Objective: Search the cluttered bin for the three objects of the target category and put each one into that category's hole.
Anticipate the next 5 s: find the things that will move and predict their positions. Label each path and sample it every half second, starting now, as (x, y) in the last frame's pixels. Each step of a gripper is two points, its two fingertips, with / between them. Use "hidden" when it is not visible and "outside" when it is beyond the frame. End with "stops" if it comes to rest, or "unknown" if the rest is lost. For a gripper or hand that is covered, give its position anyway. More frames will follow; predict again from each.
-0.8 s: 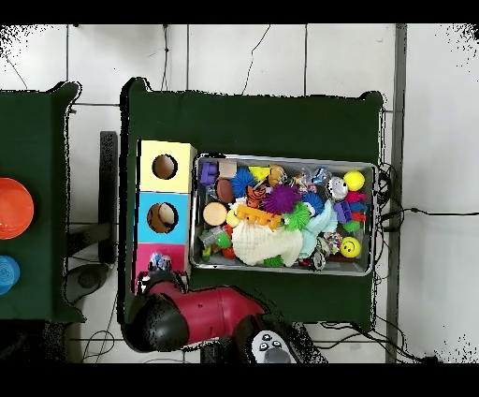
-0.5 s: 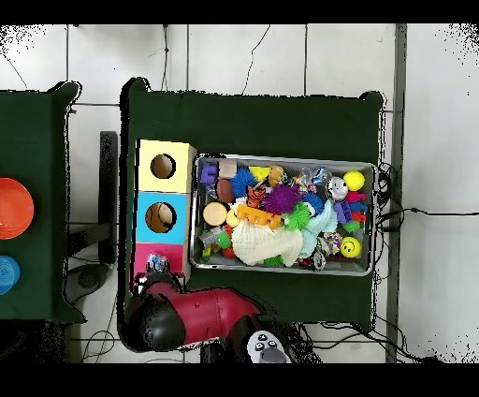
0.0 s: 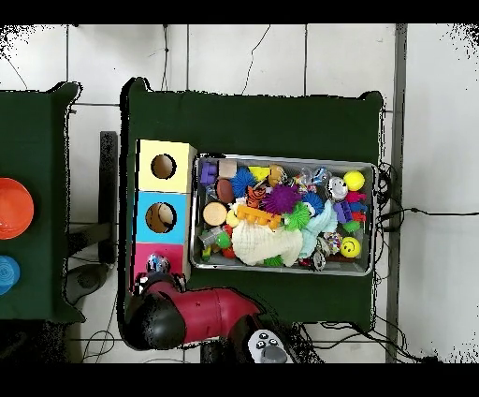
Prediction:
shiny blue and silver wrapped item: (157, 264) (157, 264) (149, 258) (140, 245) (137, 230) (140, 222) (142, 219) (156, 219) (165, 219) stops
robot gripper: (148, 265)/(168, 265) (148, 265)/(168, 265) (141, 259)/(159, 261) (131, 245)/(149, 249) (128, 230)/(146, 234) (131, 222)/(149, 226) (134, 219)/(152, 222) (148, 220)/(166, 222) (156, 220)/(174, 221) stops

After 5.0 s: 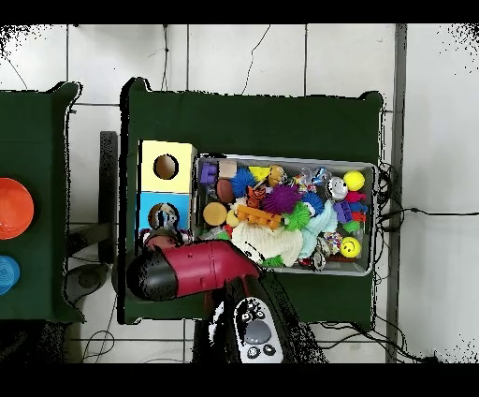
robot gripper: (156, 220)/(174, 221) (155, 217)/(174, 218) (154, 217)/(173, 218) (155, 216)/(174, 217) (155, 216)/(174, 216) (155, 216)/(174, 216) (153, 216)/(175, 217) (150, 216)/(179, 217) (145, 222)/(177, 225) (138, 240)/(170, 243) (140, 244)/(172, 247)

